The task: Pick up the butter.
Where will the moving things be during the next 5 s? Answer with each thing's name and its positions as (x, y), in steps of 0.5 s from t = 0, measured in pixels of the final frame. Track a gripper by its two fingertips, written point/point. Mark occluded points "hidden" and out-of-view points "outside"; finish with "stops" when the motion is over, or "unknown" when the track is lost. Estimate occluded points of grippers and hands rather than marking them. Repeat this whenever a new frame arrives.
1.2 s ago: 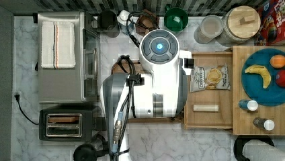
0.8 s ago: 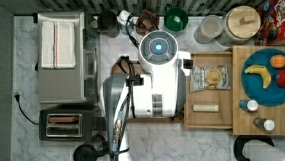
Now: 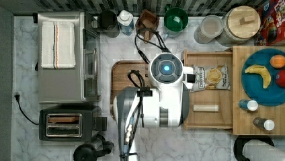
gripper: (165, 82)/(163, 79) (180, 87)/(177, 83) (194, 92)/(191, 86) (208, 94)/(199, 78) (219, 103)/(210, 84) (229, 106)/(226, 85) (218, 111)/(216, 91) (213, 116)/(212, 98) (212, 118)/(211, 100) (211, 116)/(210, 102) (210, 112)/(210, 107)

